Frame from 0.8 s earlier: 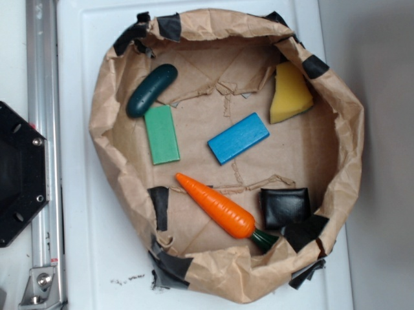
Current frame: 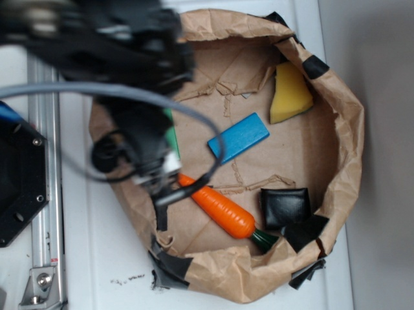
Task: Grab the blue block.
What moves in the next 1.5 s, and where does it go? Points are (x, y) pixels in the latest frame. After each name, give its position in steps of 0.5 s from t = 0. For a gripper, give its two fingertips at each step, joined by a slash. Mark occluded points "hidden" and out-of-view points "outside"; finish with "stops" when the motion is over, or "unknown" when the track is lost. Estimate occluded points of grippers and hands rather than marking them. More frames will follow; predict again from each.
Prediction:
robot's right gripper: (111, 90)/(139, 171) (231, 101)/(262, 156) (237, 139)/(260, 182) (232, 136)/(248, 174)

